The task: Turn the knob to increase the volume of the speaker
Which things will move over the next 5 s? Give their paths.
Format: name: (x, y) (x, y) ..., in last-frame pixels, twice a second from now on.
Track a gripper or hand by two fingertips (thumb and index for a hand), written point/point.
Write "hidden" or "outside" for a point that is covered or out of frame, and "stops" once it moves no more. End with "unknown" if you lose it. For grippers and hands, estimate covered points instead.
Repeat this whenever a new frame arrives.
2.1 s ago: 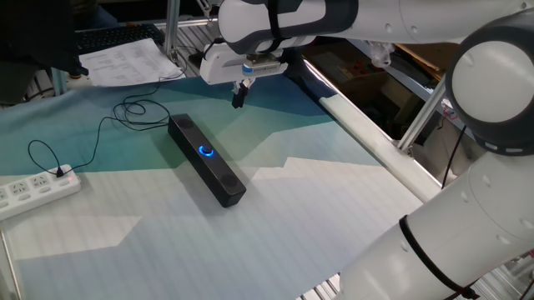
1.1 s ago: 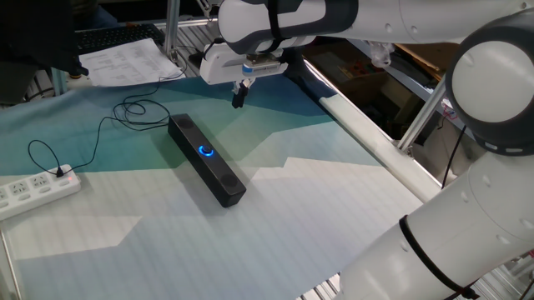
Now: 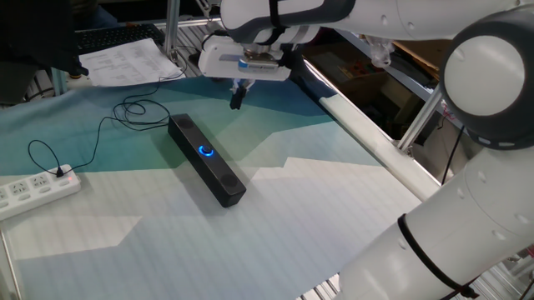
black speaker with blue-lit knob: (206, 159) (206, 159) (206, 159) (206, 159) (211, 172) (217, 186) (216, 186) stops
hand on the right: outside outside outside (159, 130)/(174, 109) (165, 159)/(179, 136) (170, 187)/(184, 163) (145, 180)/(162, 164) (113, 171)/(135, 165) (88, 166)/(113, 165) (60, 165)/(80, 162) (32, 164)/(48, 160)
gripper: (234, 108)/(234, 108) (224, 114)/(224, 114) (219, 120)/(219, 120) (216, 127)/(216, 127) (215, 128)/(215, 128) (215, 128)/(215, 128) (214, 129)/(214, 129) (210, 130)/(210, 130) (213, 137)/(213, 137) (218, 145)/(218, 145) (219, 152)/(219, 152)

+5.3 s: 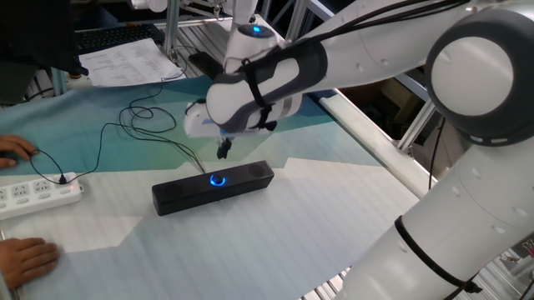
hand on the left: (15, 239)/(45, 240) (15, 239)/(45, 240) (15, 240)/(45, 241) (15, 240)/(45, 241) (15, 240)/(45, 241) (15, 240)/(45, 241) (13, 240)/(43, 241) (7, 233)/(30, 233) outside outside outside
gripper: (221, 156)/(221, 156) (222, 160)/(222, 160) (222, 160)/(222, 160) (222, 160)/(222, 160) (219, 164)/(219, 164) (219, 164)/(219, 164) (219, 164)/(219, 164) (219, 164)/(219, 164) (234, 168)/(202, 170) (235, 179)/(203, 182) (234, 179)/(203, 183)

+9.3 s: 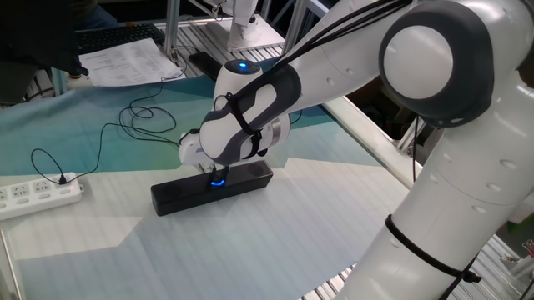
gripper: (231, 179)/(200, 184) (220, 180)/(213, 181) stops

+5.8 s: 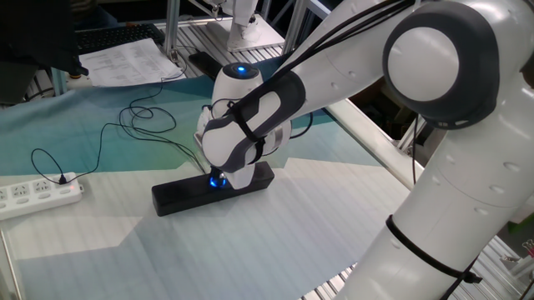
gripper: (218, 184)/(214, 178) (217, 183)/(214, 178) (216, 183)/(215, 177) (216, 183)/(215, 177) (216, 183)/(215, 177) (216, 183)/(215, 177) (216, 183)/(215, 177) (216, 183)/(215, 177) (219, 192)/(210, 166) (220, 188)/(205, 164) (223, 184)/(202, 162)

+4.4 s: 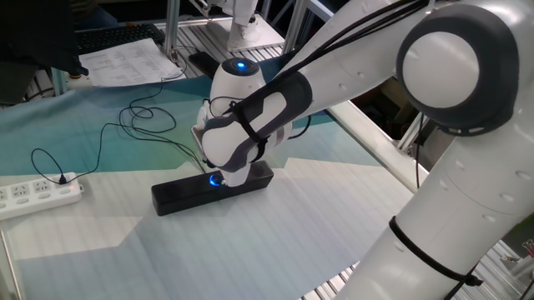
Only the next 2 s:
gripper: (219, 190)/(207, 164) (222, 185)/(202, 163) (225, 181)/(200, 162) (228, 175)/(199, 160) (232, 170)/(200, 158)

